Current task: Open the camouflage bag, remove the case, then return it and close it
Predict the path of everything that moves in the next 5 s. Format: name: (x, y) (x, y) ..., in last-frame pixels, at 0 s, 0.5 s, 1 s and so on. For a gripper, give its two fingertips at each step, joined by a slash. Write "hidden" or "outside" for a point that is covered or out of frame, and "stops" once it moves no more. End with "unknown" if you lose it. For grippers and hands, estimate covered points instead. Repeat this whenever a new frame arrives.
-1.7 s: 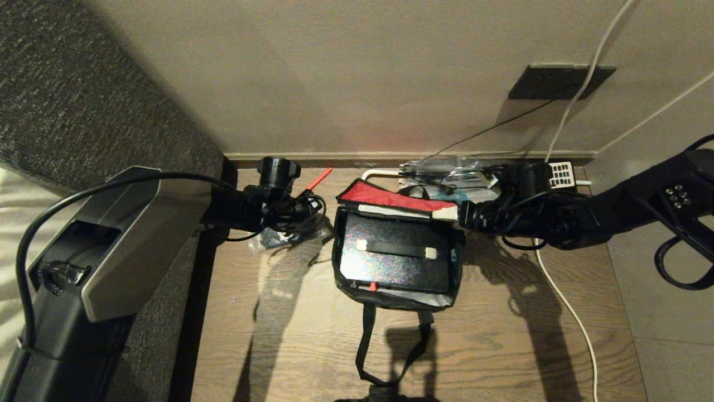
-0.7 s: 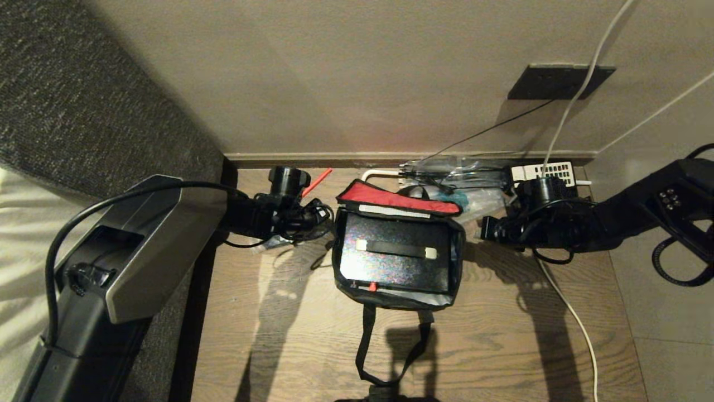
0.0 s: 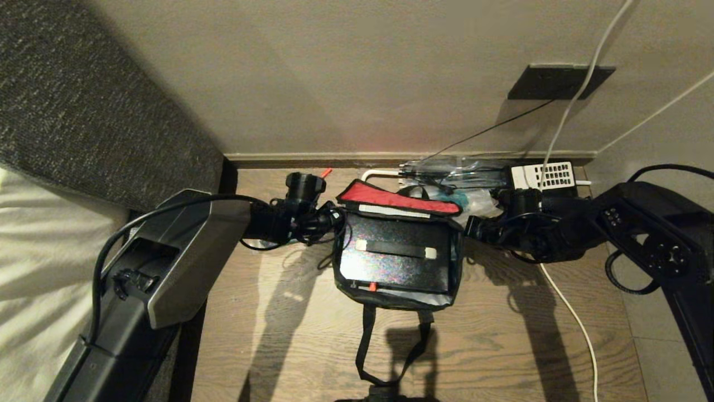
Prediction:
robot's left gripper: (333, 227)/(334, 226) (335, 232)/(336, 231) (343, 234)/(345, 232) (345, 239)/(346, 237) (348, 253)/(349, 251) (339, 244)/(340, 242) (332, 229)/(333, 228) (320, 233)/(321, 231) (321, 230)/(322, 229) (323, 236)/(324, 235) (327, 254)/(328, 253)
robot's right gripper: (461, 229)/(462, 229) (447, 227)/(448, 227) (442, 229)/(443, 230) (443, 243)/(444, 244) (443, 245)/(444, 245) (446, 237)/(447, 237) (437, 227)/(437, 227) (427, 225)/(428, 225) (447, 237)/(448, 237) stops

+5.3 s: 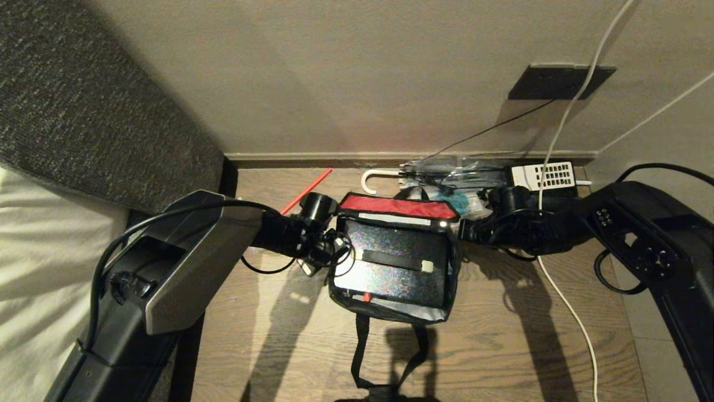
camouflage bag with red lining: (395, 258) (400, 260) (405, 262) (406, 262) (406, 262) (410, 263) stops
black glittery case with handle: (392, 265) (397, 267) (403, 269) (404, 269) (404, 269) (408, 270) stops
robot's left gripper: (336, 264)/(337, 263) (345, 276)/(346, 275) (351, 273)/(352, 272) (324, 273)/(325, 272) (333, 271)/(334, 270) (348, 279)/(349, 278) (353, 284)/(354, 283) (330, 281)/(331, 280) (322, 262)/(323, 261) (328, 247)/(329, 246) (329, 224)/(330, 223)
robot's right gripper: (454, 233)/(455, 233) (456, 230)/(456, 230) (455, 229)/(456, 230) (456, 229)/(457, 229) (456, 227)/(457, 227) (458, 230)/(458, 230) (458, 226)/(459, 227) (461, 223)/(462, 223) (480, 216)/(481, 217) (483, 211)/(484, 212) (473, 208)/(474, 208)

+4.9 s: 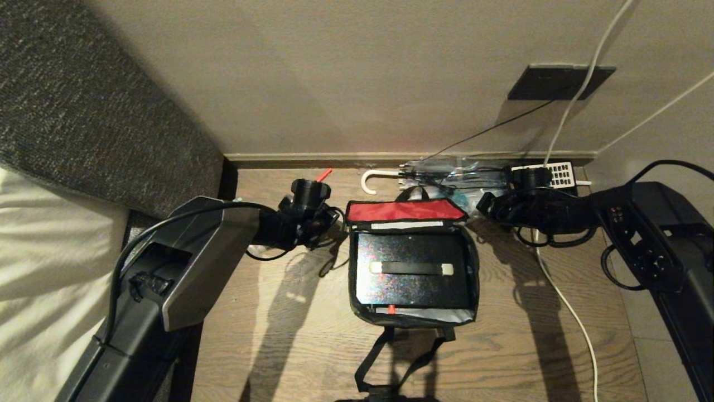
robot's left gripper: (328, 229)/(329, 228) (332, 220)/(333, 219) (349, 216)/(350, 215) (351, 204)/(352, 203) (348, 201)/(349, 200) (348, 203)/(349, 202) (347, 204)/(348, 203) (347, 205)/(347, 203) (345, 205)/(346, 203) stops
robot's right gripper: (476, 209)/(477, 209) (465, 208)/(466, 209) (462, 204)/(463, 205) (461, 195)/(461, 195) (460, 193)/(463, 196) (471, 196)/(488, 210) (462, 191)/(480, 216) (451, 183)/(468, 211) (442, 184)/(458, 210) (450, 197)/(451, 198) (451, 198)/(452, 199)

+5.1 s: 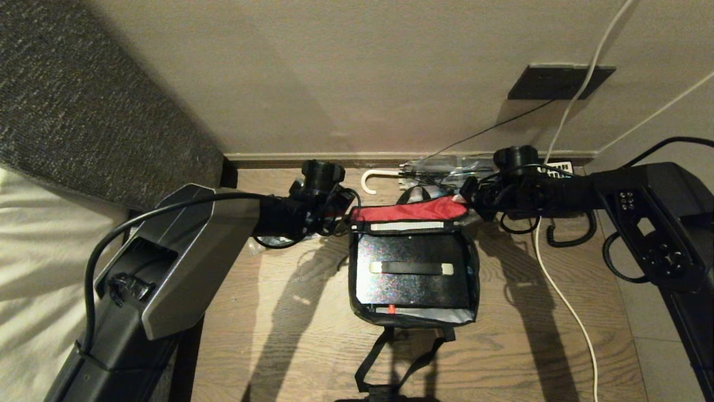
robot's left gripper: (344, 211)/(345, 209) (339, 205)/(340, 204) (336, 202)/(337, 201) (332, 204)/(333, 203) (328, 215)/(333, 210) (327, 220)/(341, 198) (332, 225)/(347, 196) (340, 228)/(357, 197) (344, 222)/(354, 203) (349, 210)/(349, 208) (344, 221)/(345, 220)

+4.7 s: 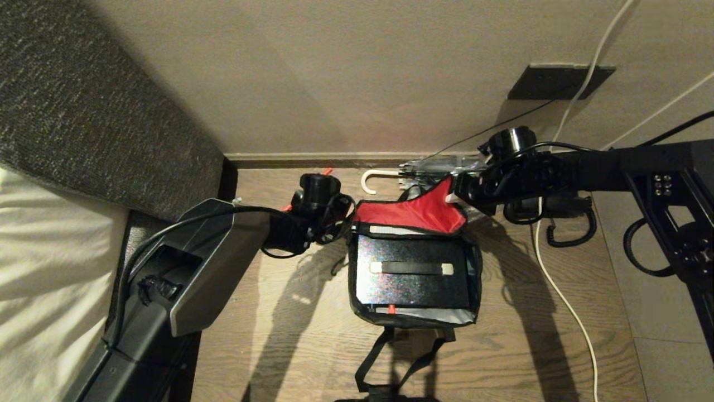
robot's left gripper: (347, 214)/(348, 213) (346, 223)/(347, 220) (342, 225)/(351, 203) (346, 225)/(354, 193) (351, 225)/(357, 189) (353, 219)/(356, 199) (354, 202)/(354, 201) (354, 186)/(354, 185) stops

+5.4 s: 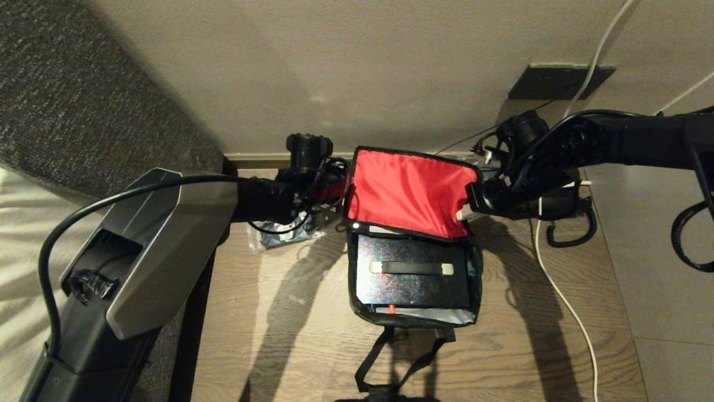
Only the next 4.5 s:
robot's left gripper: (352, 184)/(353, 182) (344, 183)/(344, 181) (328, 178)/(328, 176) (336, 178)/(336, 176) (337, 178)/(337, 177) (334, 162)/(334, 160) (333, 163)/(333, 161) (336, 152)/(337, 150) (334, 148)/(334, 147) (330, 141)/(330, 140)
robot's right gripper: (455, 217)/(456, 217) (465, 230)/(466, 230) stops

